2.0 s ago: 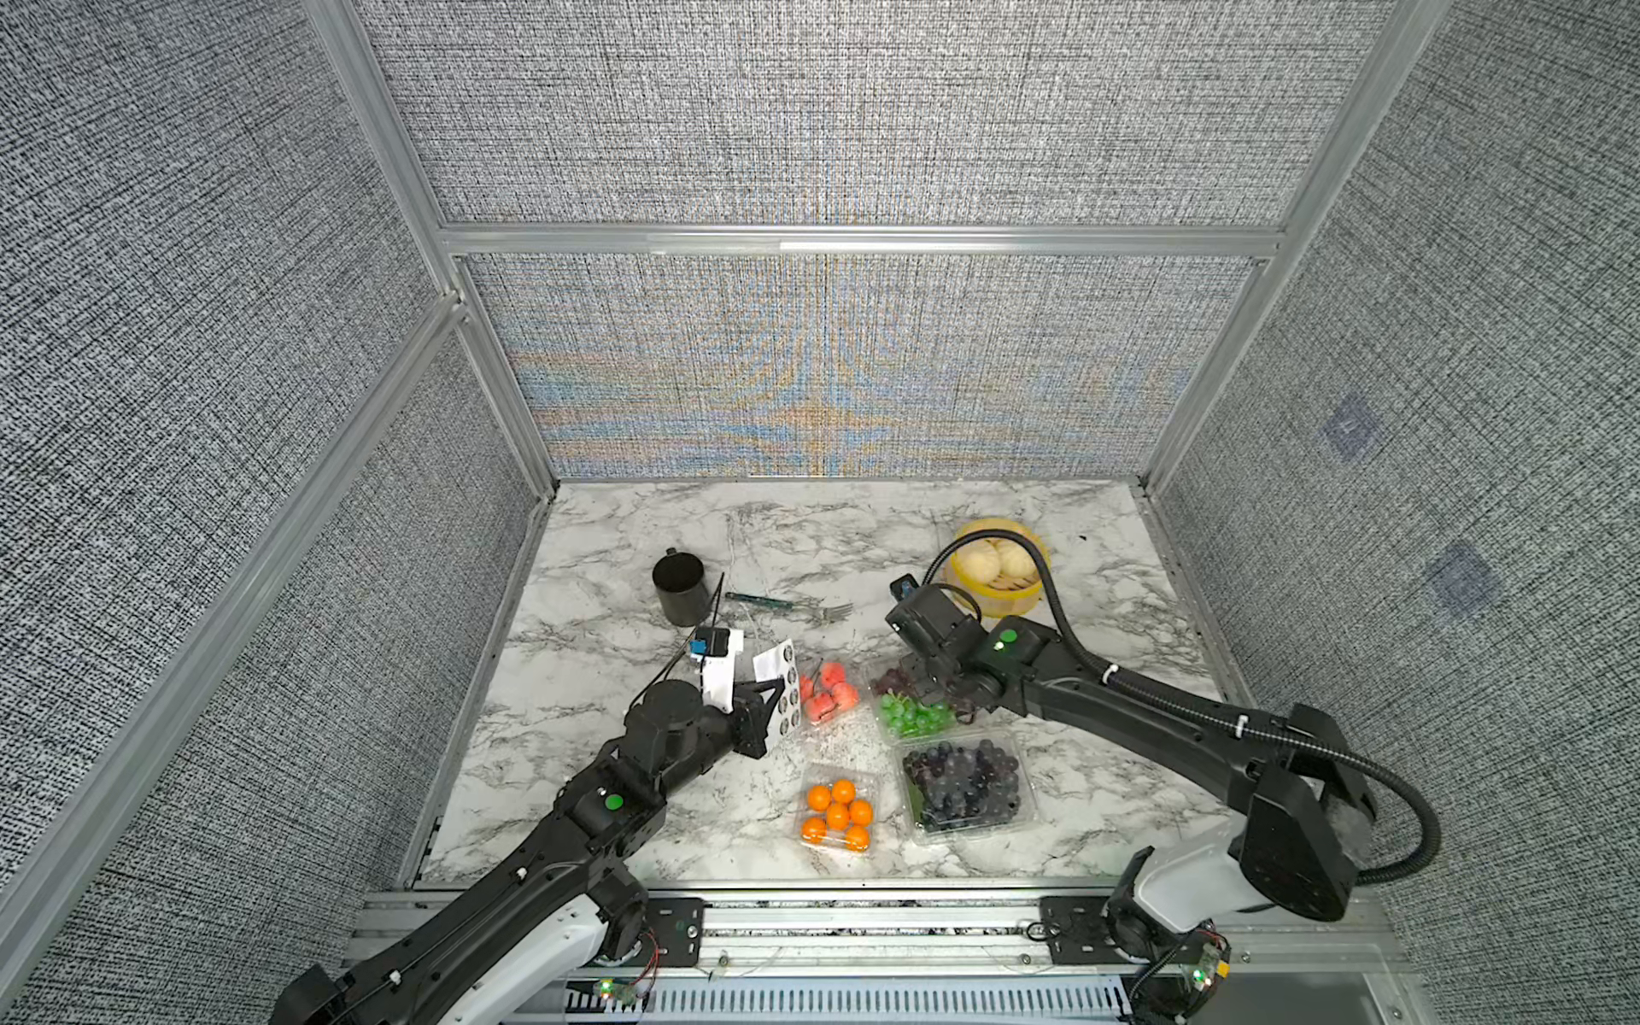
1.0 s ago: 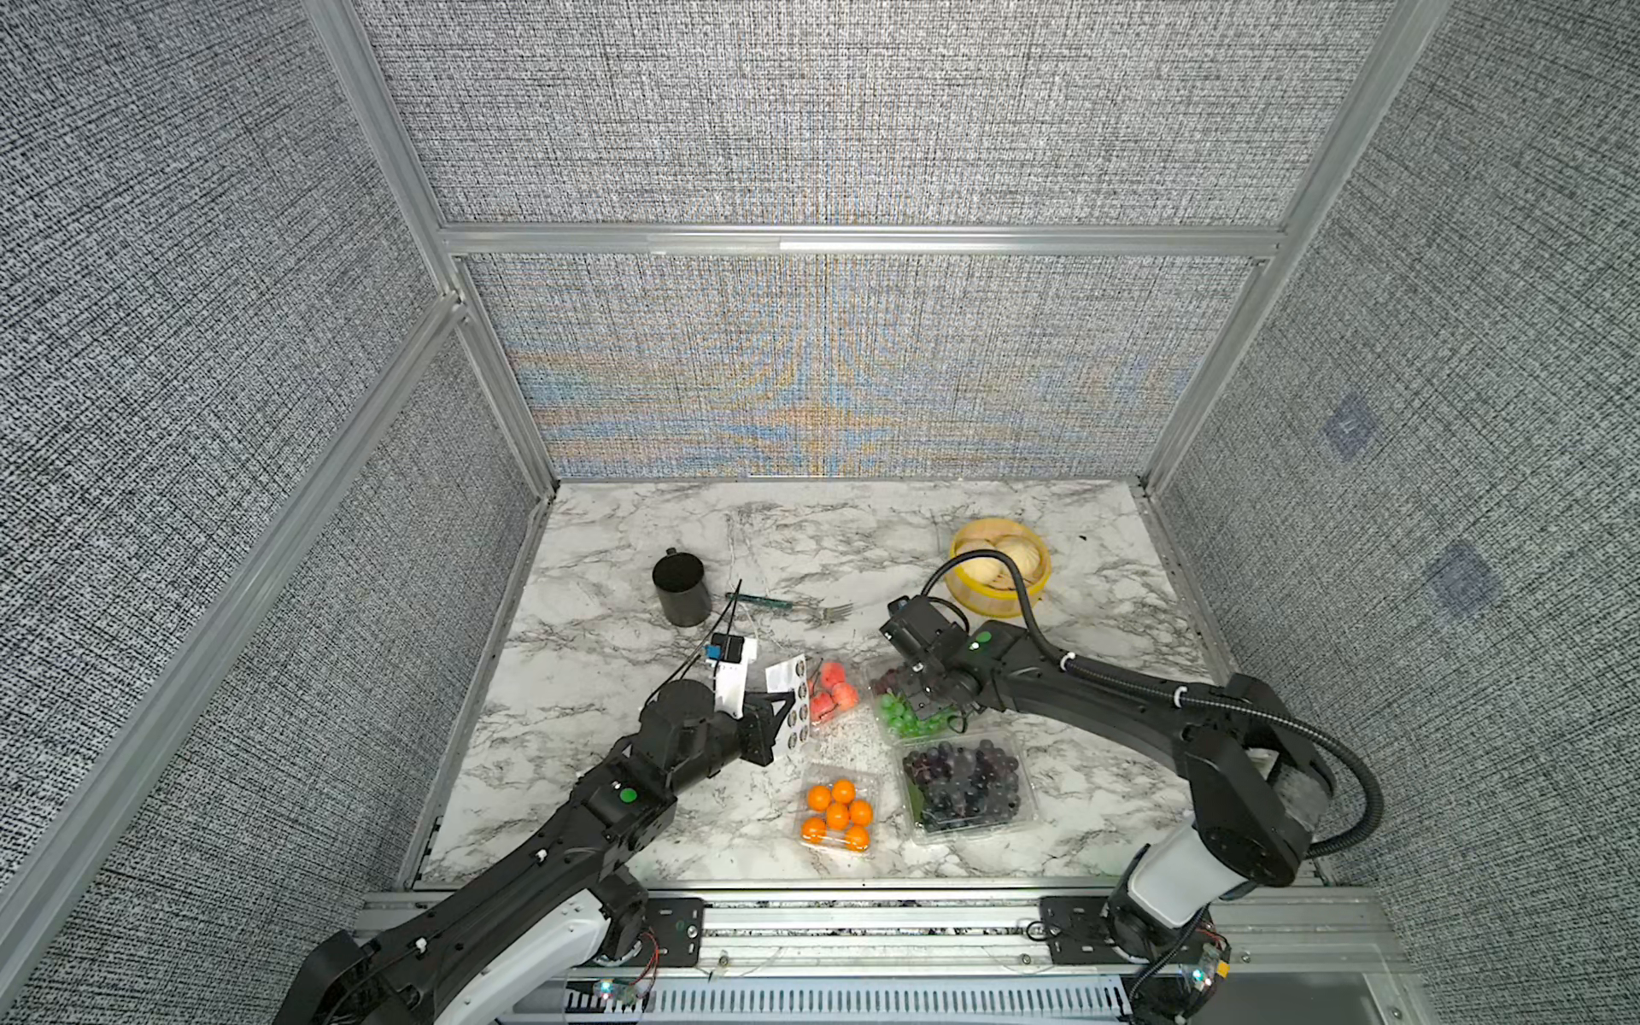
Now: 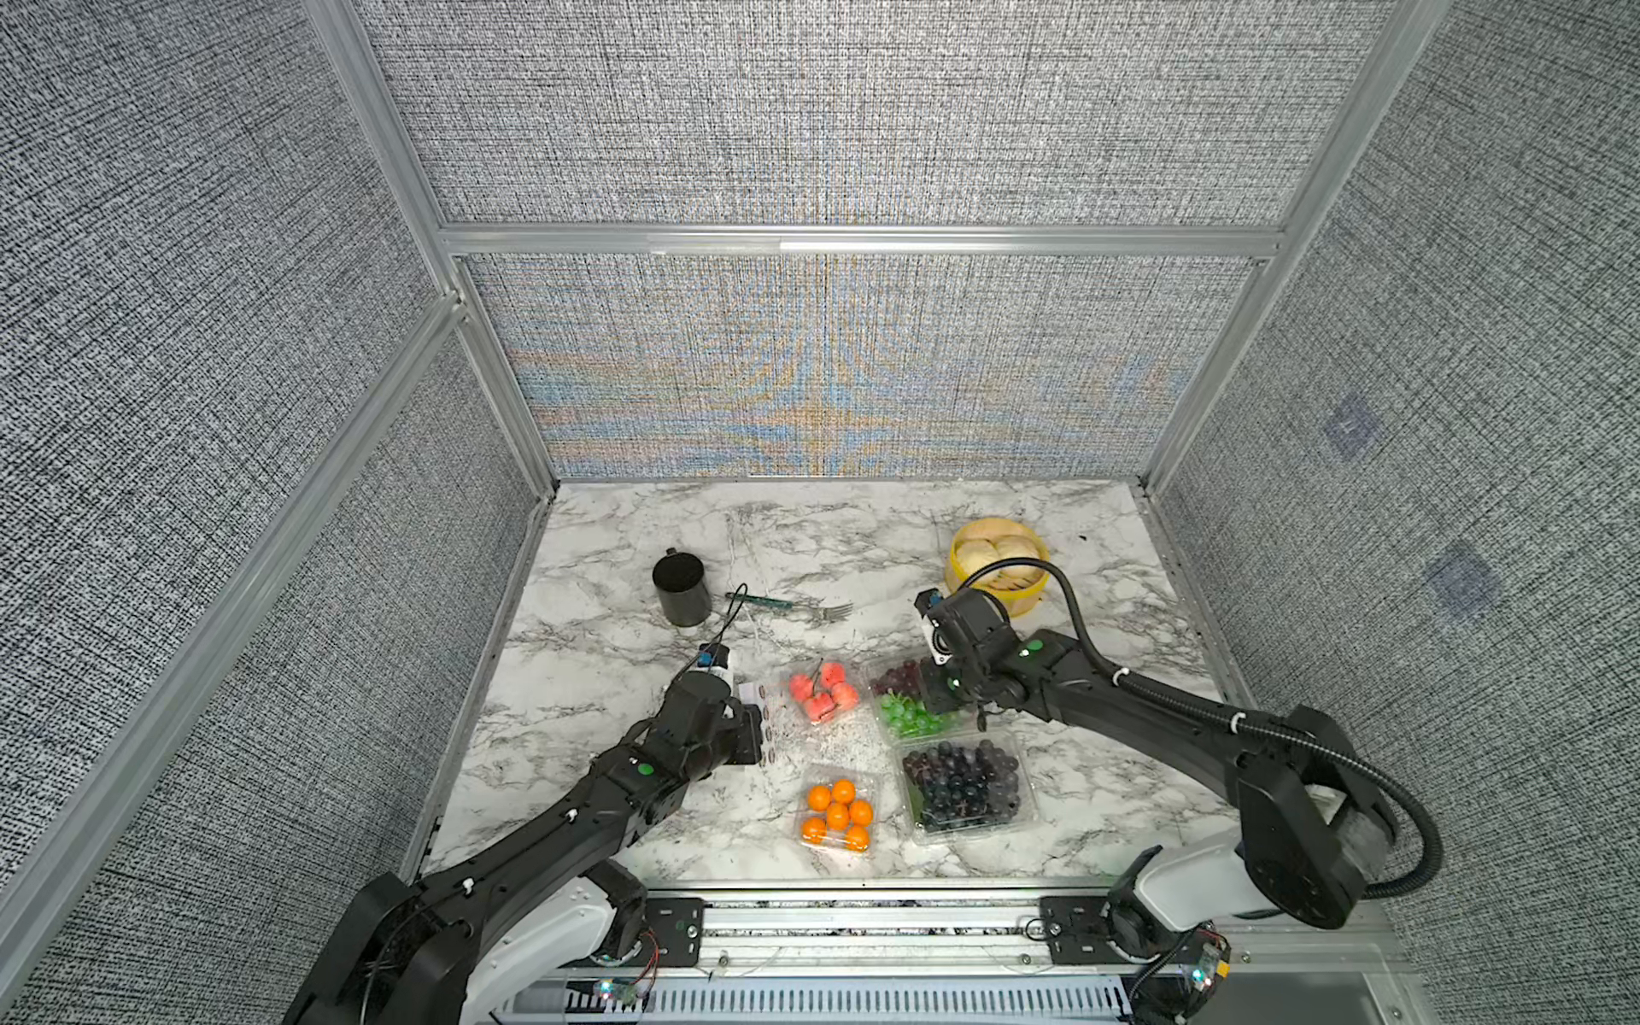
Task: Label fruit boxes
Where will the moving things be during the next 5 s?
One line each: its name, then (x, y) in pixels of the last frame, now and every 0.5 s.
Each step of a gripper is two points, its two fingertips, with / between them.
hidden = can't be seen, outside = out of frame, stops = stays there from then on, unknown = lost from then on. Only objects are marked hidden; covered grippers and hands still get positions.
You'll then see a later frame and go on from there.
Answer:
white sticker sheet: (751, 723) (748, 733) (748, 733) (748, 733) (748, 733) (748, 733) (748, 733) (748, 733) (748, 733) (743, 746) (770, 676)
robot's left gripper: (759, 717)/(761, 717) (746, 727)/(749, 727) (736, 728)/(742, 727) (715, 728)/(749, 722) (707, 727)/(755, 720) (704, 734)/(767, 725) (709, 751)/(774, 742) (714, 741)/(773, 731) (726, 722)/(755, 715) (732, 729)/(752, 727) (769, 646)/(788, 649)
robot's right gripper: (926, 680)/(927, 680) (929, 674)/(929, 674) (931, 672)/(931, 672) (927, 676)/(928, 676) (928, 682)/(928, 682) (914, 674)/(933, 667) (916, 643)/(952, 631) (914, 655)/(971, 635) (913, 660)/(965, 640) (896, 666)/(942, 645) (813, 706)/(831, 678)

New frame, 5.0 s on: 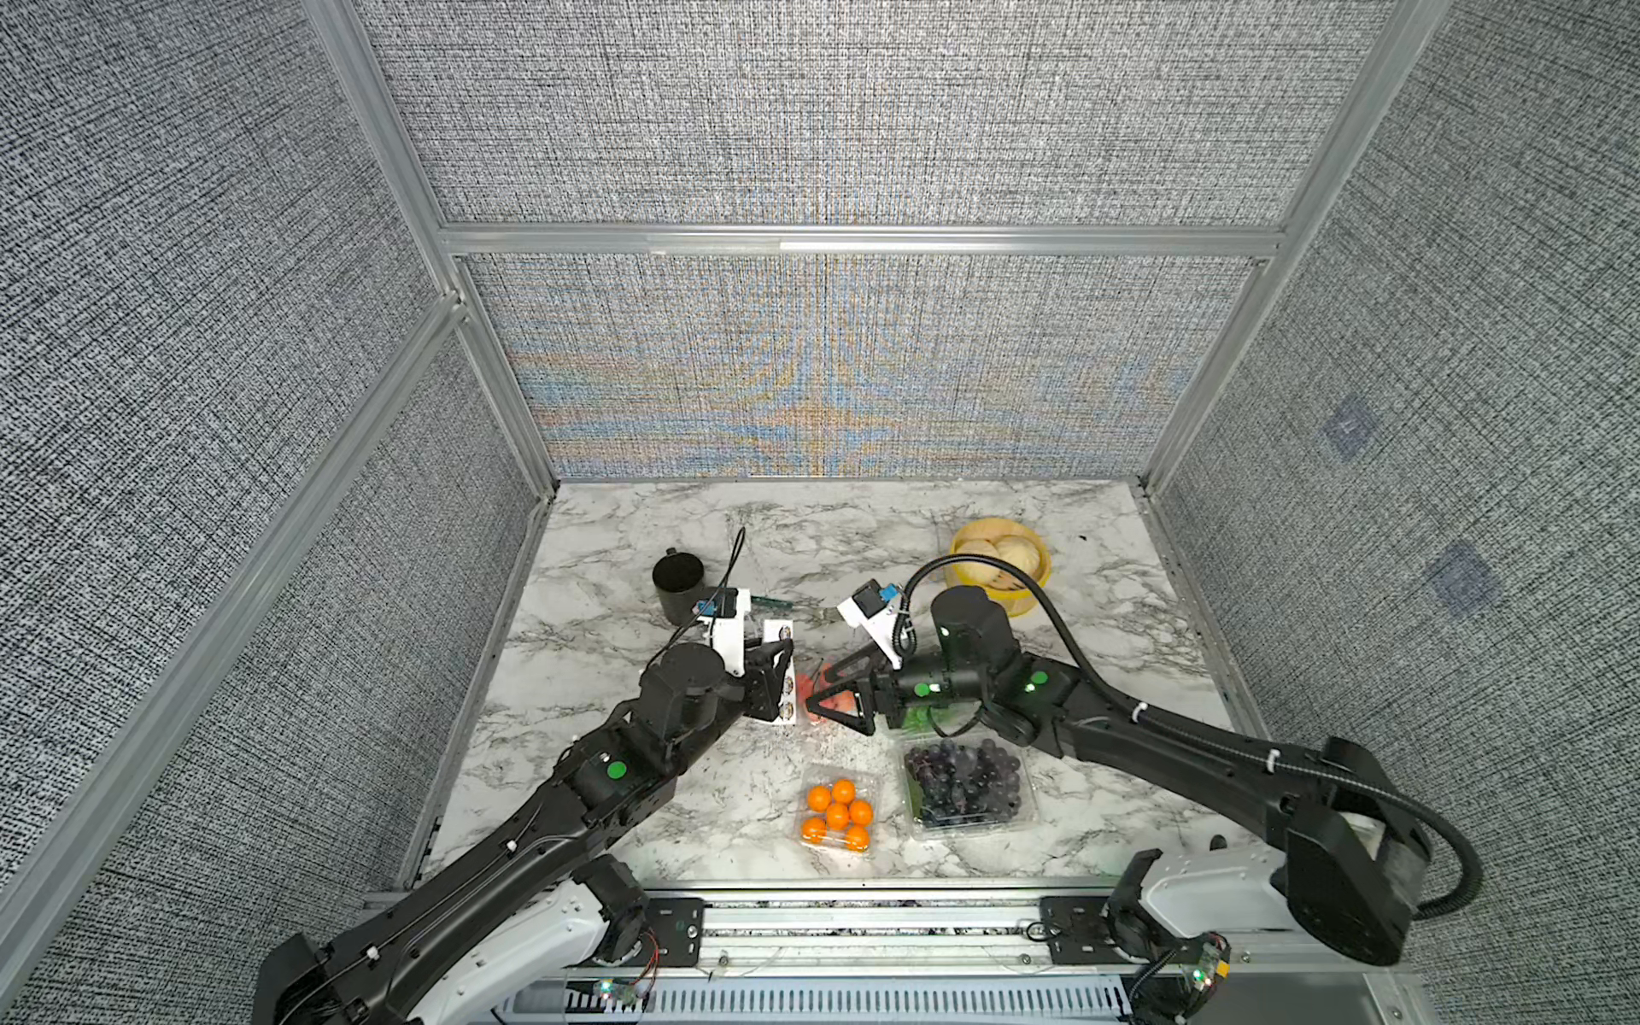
white sticker sheet: (771, 671) (784, 656) (835, 641) (874, 683) (878, 698) (869, 706) (866, 720) stops
robot's left gripper: (772, 642)/(791, 645) (780, 623)/(799, 628) (791, 622)/(833, 649) (878, 646)/(888, 697) (890, 660)/(890, 663) (881, 668)/(882, 671) (878, 678)/(879, 680) (880, 677)/(880, 679) (877, 676)/(880, 697) (880, 689)/(881, 691) (885, 694)/(885, 696)
robot's right gripper: (808, 703)/(825, 677) (768, 688)/(772, 681) (829, 670)/(829, 670) (880, 720)/(880, 719) (877, 726)/(877, 726) (893, 710)/(888, 678) (896, 689)/(896, 688) stops

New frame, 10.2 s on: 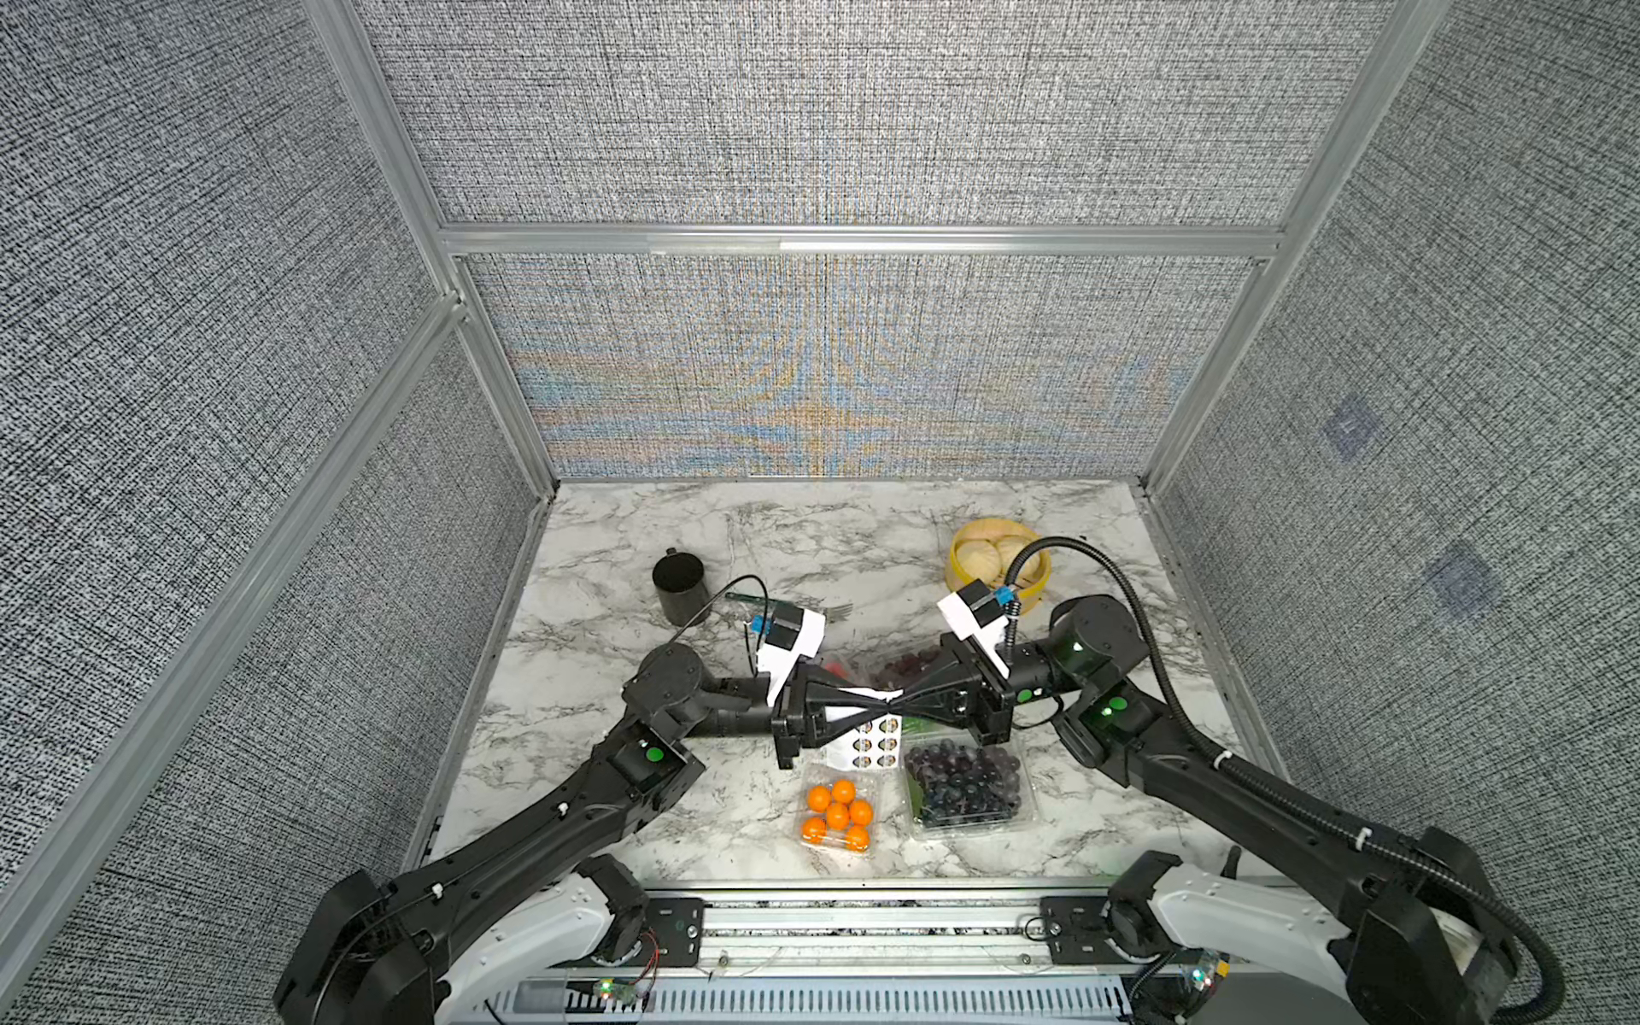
white sticker sheet: (861, 730) (861, 728) (858, 721) (855, 712) (848, 713) (848, 715) (842, 704) stops
robot's left gripper: (886, 703)/(886, 707) (883, 700)/(884, 702) (881, 694)/(881, 697) (886, 686)/(887, 693) (862, 675)/(869, 731) (870, 705)/(870, 707) (858, 689)/(859, 690) stops
robot's right gripper: (888, 706)/(888, 706) (894, 721)/(884, 702) (868, 726)/(868, 726) (859, 728)/(859, 727) (864, 724)/(864, 724) (862, 724)/(862, 724) (881, 722)/(882, 691) (841, 707)/(853, 674) (853, 684)/(864, 663) (852, 665)/(853, 664) (867, 658)/(867, 657)

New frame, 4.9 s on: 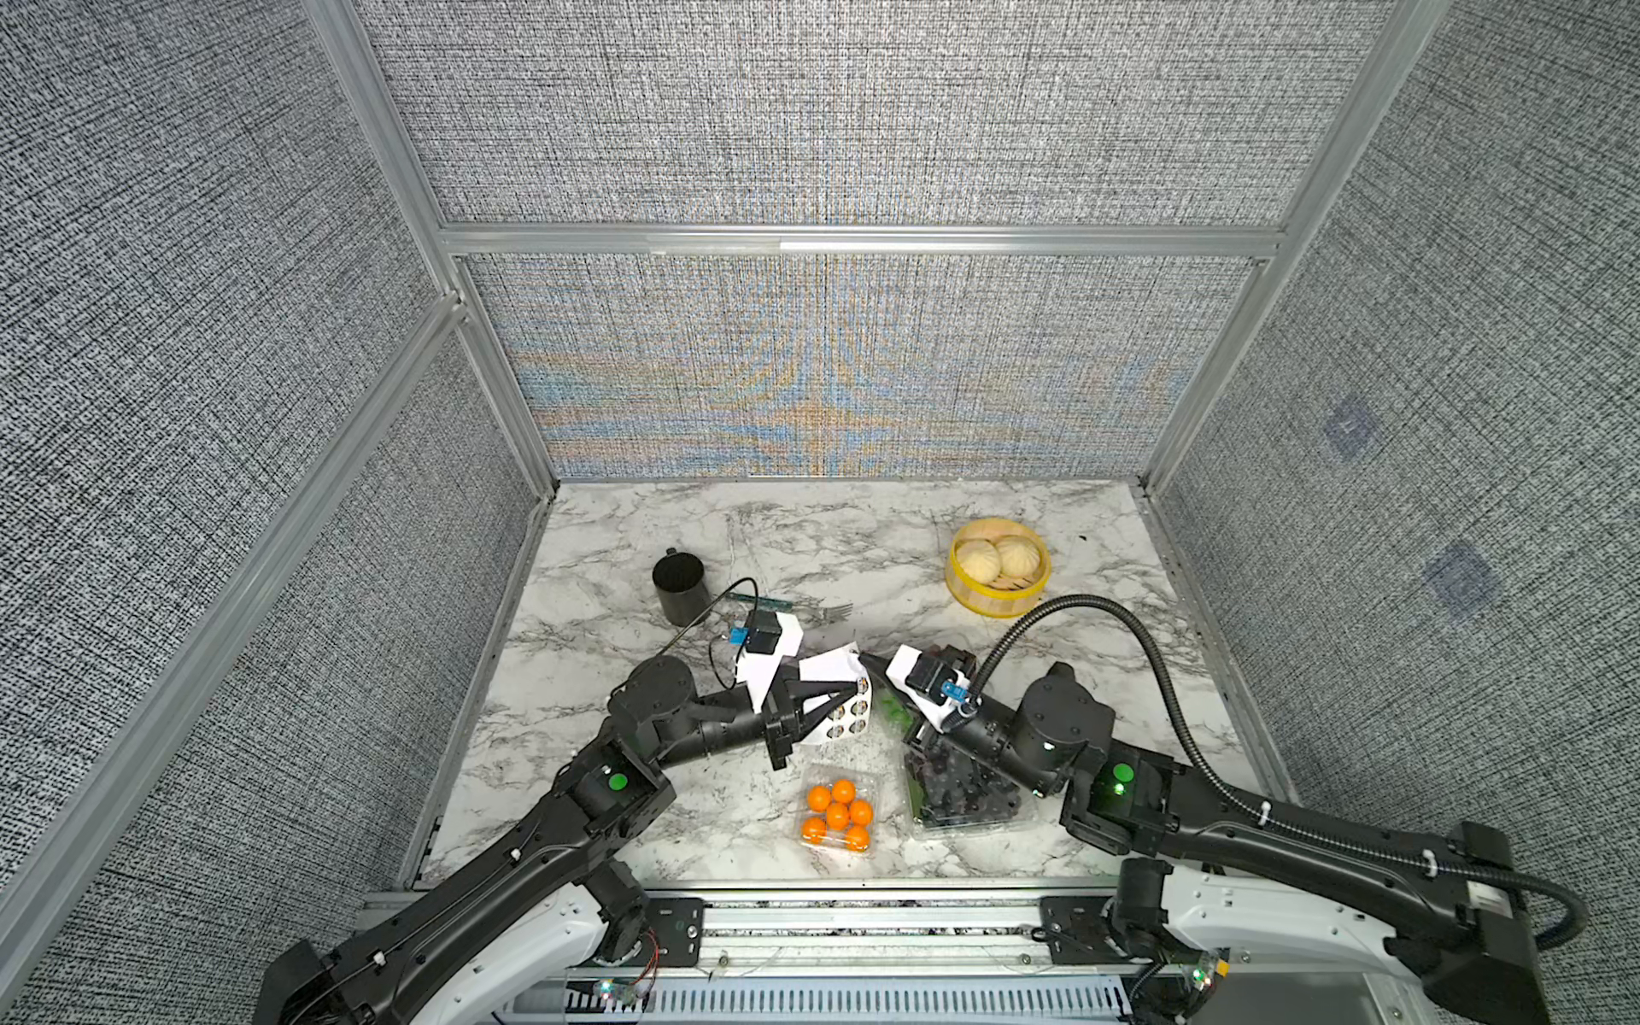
white sticker sheet: (835, 694) (838, 692) (838, 691) (837, 690) (835, 692) (835, 690) (835, 691) (835, 692) (832, 692) (805, 690) (744, 720)
robot's left gripper: (855, 685)/(856, 688) (857, 680)/(859, 683) (856, 681)/(858, 683) (858, 681)/(859, 683) (855, 681)/(856, 683) (855, 678)/(856, 680) (856, 681)/(858, 683) (856, 682)/(856, 684) (853, 687)/(854, 689) (823, 673)/(825, 674) (750, 719)/(751, 719)
robot's right gripper: (861, 657)/(862, 657) (872, 673)/(875, 667) (854, 676)/(862, 663) (856, 662)/(857, 660) (877, 658)/(877, 657) (861, 677)/(875, 655) (853, 671)/(863, 654) (869, 661)/(870, 659) (885, 657)/(886, 657) (881, 659)/(881, 659) (825, 673)/(825, 673)

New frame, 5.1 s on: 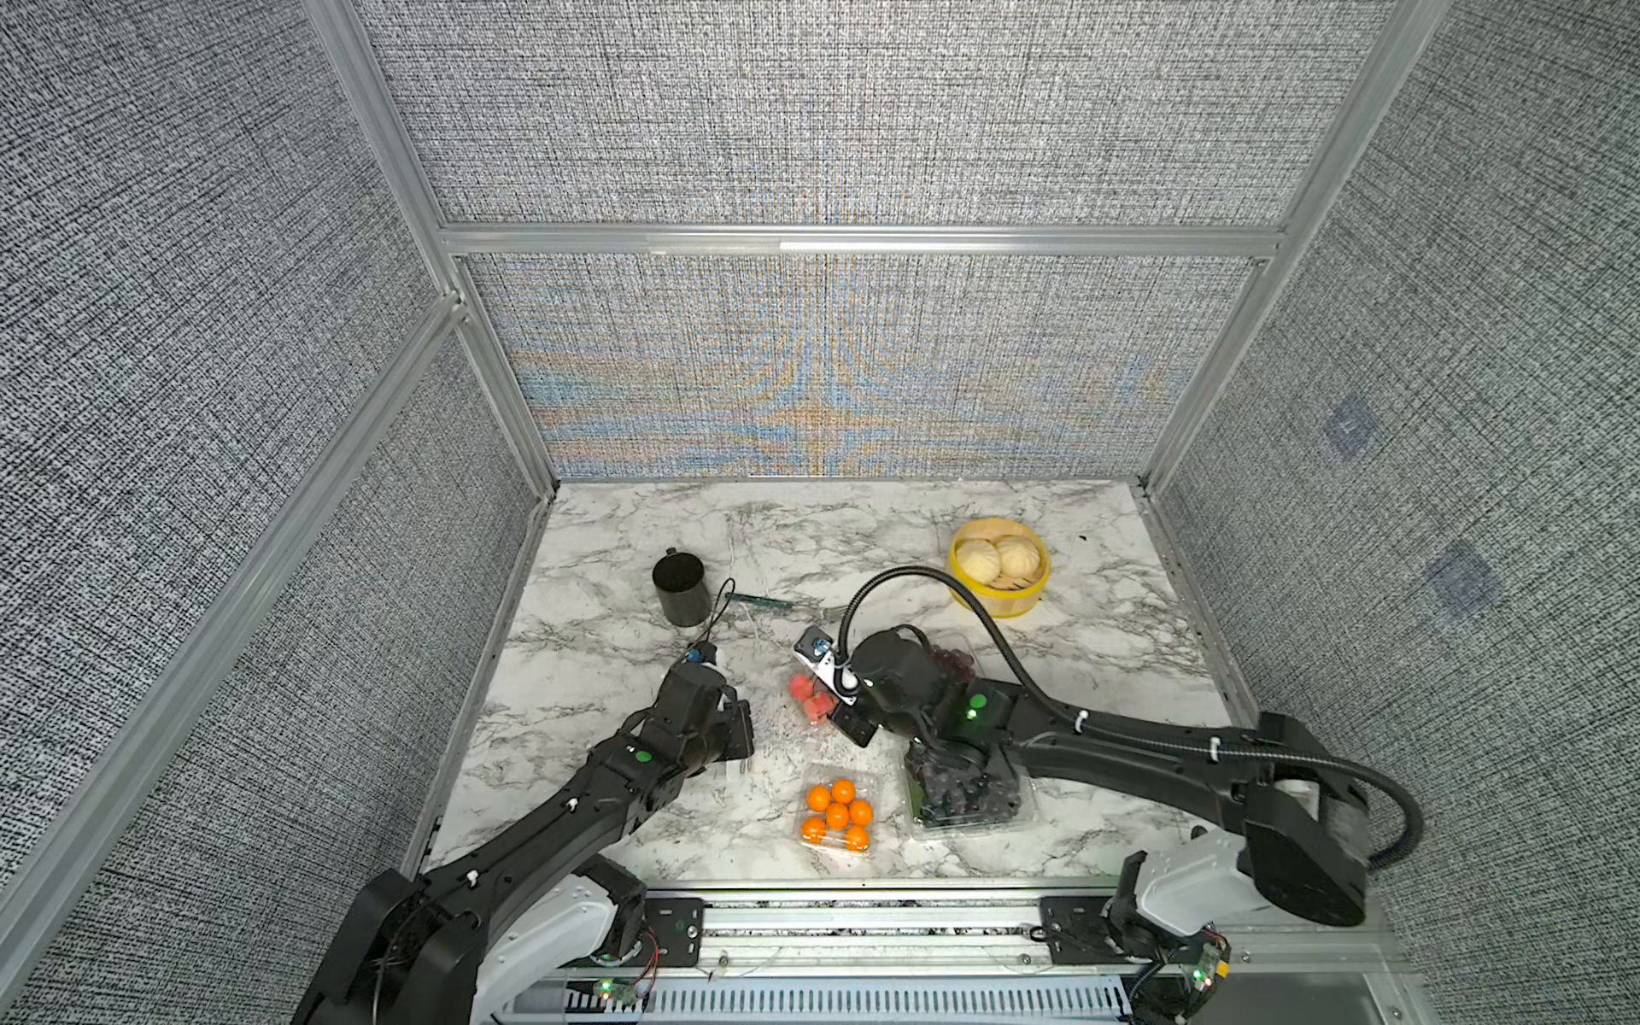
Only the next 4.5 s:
robot's left gripper: (746, 719)/(747, 718) (744, 720)/(746, 720) (740, 713)/(742, 713) (739, 714)/(742, 713) (726, 720)/(745, 716) (706, 719)/(754, 708) stops

